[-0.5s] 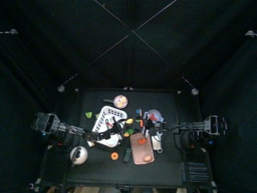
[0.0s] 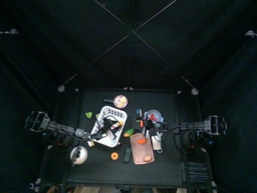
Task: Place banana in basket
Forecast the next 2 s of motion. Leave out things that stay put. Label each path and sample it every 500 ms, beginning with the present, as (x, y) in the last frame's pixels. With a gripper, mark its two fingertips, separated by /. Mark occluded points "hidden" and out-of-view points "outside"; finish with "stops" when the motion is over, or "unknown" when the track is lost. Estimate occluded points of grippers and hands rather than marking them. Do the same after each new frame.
yellow toy banana: (119, 124) (108, 132) (109, 139) (108, 141) (107, 141)
robot's left gripper: (119, 121)/(123, 128) (108, 129)/(111, 135) (107, 129)/(110, 137) (107, 129)/(110, 136) (107, 126)/(111, 133)

